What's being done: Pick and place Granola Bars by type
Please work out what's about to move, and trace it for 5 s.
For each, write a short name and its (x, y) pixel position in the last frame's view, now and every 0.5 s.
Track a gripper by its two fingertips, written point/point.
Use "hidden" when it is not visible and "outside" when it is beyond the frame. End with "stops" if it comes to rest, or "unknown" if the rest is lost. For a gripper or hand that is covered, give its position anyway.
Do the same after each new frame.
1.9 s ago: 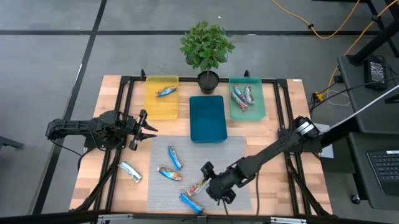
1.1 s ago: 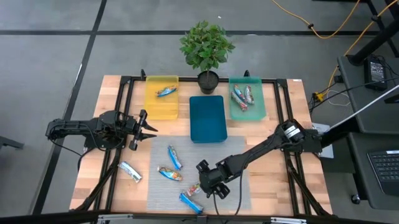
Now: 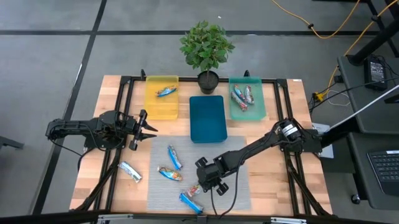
red and silver granola bar: (197, 188) (196, 184) (195, 181) (204, 160) (214, 135) (240, 96) (249, 77) (244, 82) (242, 97) (242, 105) (241, 107)
robot's right gripper: (206, 184)/(203, 180) (205, 181)/(204, 180) (204, 176)/(203, 174) (209, 165)/(208, 164) (226, 133)/(226, 132) (252, 94)/(252, 93) (261, 79)/(262, 78) (246, 89)/(246, 88) (250, 101)/(251, 100) (247, 107)/(247, 107) (245, 110)/(246, 109)

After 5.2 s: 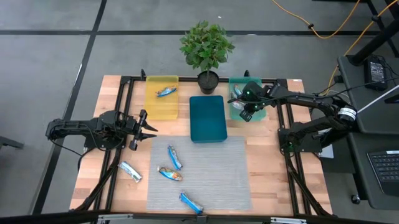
robot's right gripper: (245, 110)/(246, 109) (244, 112)/(247, 107) (233, 118)/(234, 114) (238, 132)/(238, 132) (247, 138)/(247, 138) (257, 135)/(257, 135) (252, 138)/(252, 138) (250, 130)/(250, 130) (249, 124)/(250, 124) stops

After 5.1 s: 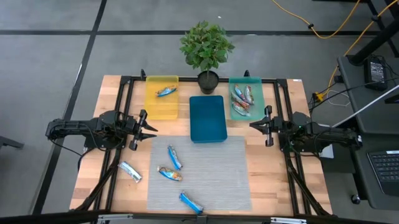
robot's left gripper: (158, 132)/(157, 136) (158, 132)/(157, 135) (155, 128)/(154, 132) (158, 122)/(158, 126) (159, 122)/(159, 125) (161, 135)/(160, 137) (148, 162)/(148, 164) (134, 168)/(135, 169) (135, 172)/(138, 176) (131, 174)/(135, 181) (125, 170)/(127, 180)

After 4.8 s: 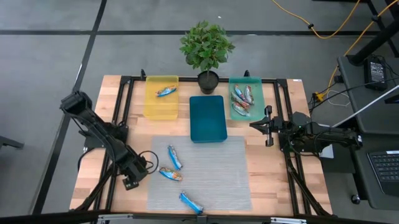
silver granola bar: hidden (130, 172) (130, 172) hidden hidden hidden hidden hidden hidden (160, 72) (161, 79)
robot's left gripper: (127, 174)/(129, 183) (122, 167)/(124, 176) (124, 163)/(124, 173) (133, 166)/(132, 177) (134, 167)/(133, 176) (137, 174)/(137, 175) (154, 167)/(154, 167) (169, 147)/(169, 147) (170, 113)/(170, 113) (163, 75)/(163, 75) (159, 78)/(159, 78)

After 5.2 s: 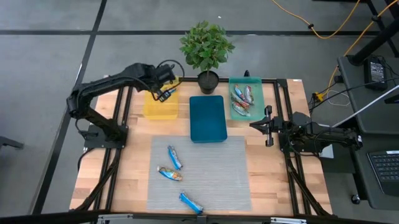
silver granola bar: (162, 84) (163, 96) (162, 103) (164, 104) stops
robot's left gripper: (157, 83)/(157, 83) (164, 98)/(164, 98) (162, 104)/(162, 104) (162, 104)/(163, 105) (160, 105)/(162, 107) (164, 112)/(165, 114) (172, 137)/(172, 140) (175, 149)/(175, 152) (189, 158)/(189, 161) (195, 151)/(195, 153) (197, 153)/(197, 155)

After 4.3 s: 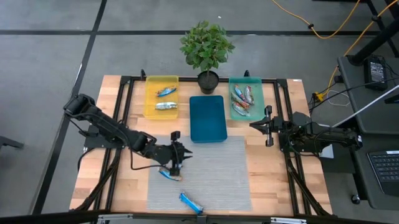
robot's left gripper: (193, 153)/(193, 156) (195, 152)/(195, 153) (191, 165)/(190, 166) (168, 171)/(168, 172) (163, 168)/(165, 176) (164, 164)/(166, 176) (163, 163)/(165, 176) (162, 164)/(164, 175) (165, 168)/(166, 175) (163, 172)/(164, 175) (165, 167)/(166, 175)

